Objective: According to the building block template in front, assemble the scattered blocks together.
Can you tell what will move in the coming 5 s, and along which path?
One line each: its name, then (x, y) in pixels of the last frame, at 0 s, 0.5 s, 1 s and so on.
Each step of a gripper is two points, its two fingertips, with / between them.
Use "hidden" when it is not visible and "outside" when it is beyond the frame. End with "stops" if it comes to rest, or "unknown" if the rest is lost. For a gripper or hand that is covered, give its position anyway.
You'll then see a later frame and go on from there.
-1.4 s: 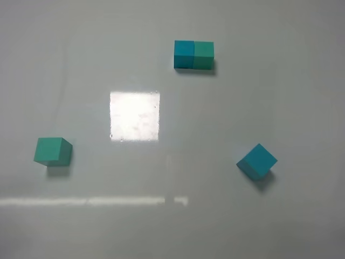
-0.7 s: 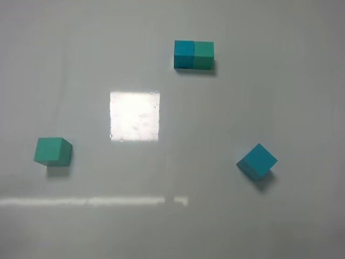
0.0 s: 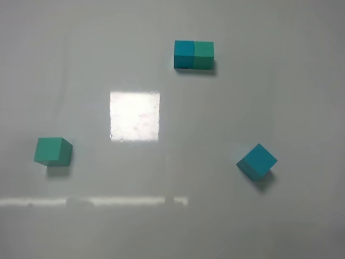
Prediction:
green cube: (53, 152) (53, 152) (53, 152) (53, 152) (53, 152) (53, 152) (53, 152) (53, 152) (57, 135) hidden hidden
left gripper: outside outside outside outside outside outside (42, 176)/(49, 125) (50, 166)/(54, 141) (54, 149)/(58, 126) (130, 127)/(132, 100) (190, 122)/(191, 93)

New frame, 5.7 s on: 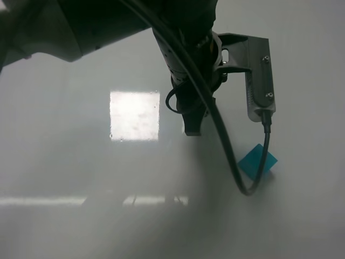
left gripper: (193, 128)/(192, 101) (198, 134)/(196, 101) (202, 139)/(201, 100) (201, 137)/(200, 96) (198, 126)/(194, 84) (179, 88)/(175, 50) (122, 65)/(123, 34) outside outside outside outside

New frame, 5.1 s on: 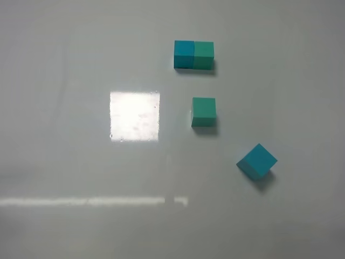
right gripper: outside outside outside outside outside outside (322, 170)/(334, 132) (285, 161)/(301, 124) (246, 158)/(269, 123) (232, 163)/(260, 130) (235, 169)/(264, 136)

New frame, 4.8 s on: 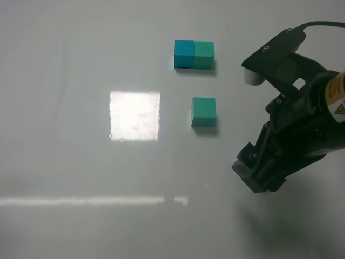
blue cube: hidden (257, 162) (257, 162) (257, 162) (257, 162) (256, 162) (259, 155) (246, 124) (209, 100) (178, 95) (173, 101)
right gripper: (233, 167)/(263, 135) (237, 169)/(266, 137) (238, 171)/(268, 139) (239, 178)/(268, 146) (236, 178)/(265, 146) (242, 172)/(263, 152) (246, 168)/(264, 146) (235, 142)/(251, 116) (200, 119)/(212, 91) (173, 113)/(181, 85) (169, 118)/(174, 91)

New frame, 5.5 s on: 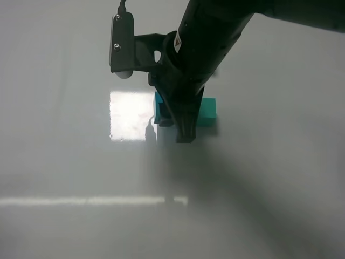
blue cube: (169, 107) (174, 110) (180, 113) (182, 114) (182, 114) stops
right gripper: (166, 123)/(168, 97) (171, 125)/(173, 100) (176, 128)/(178, 103) (181, 129)/(183, 103) (185, 131)/(187, 101) (189, 133)/(191, 99) (190, 129)/(192, 102) (192, 128)/(191, 104) (195, 128)/(193, 104) (212, 106)/(213, 81) (233, 81)/(236, 55)

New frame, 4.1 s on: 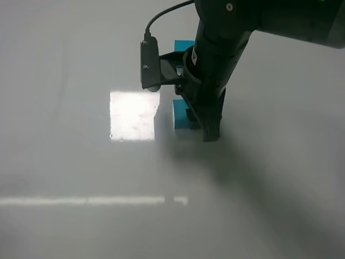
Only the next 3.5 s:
right gripper: (195, 127)/(194, 104) (216, 102)/(217, 77) (236, 77)/(240, 51) (256, 52)/(263, 24) outside outside outside outside

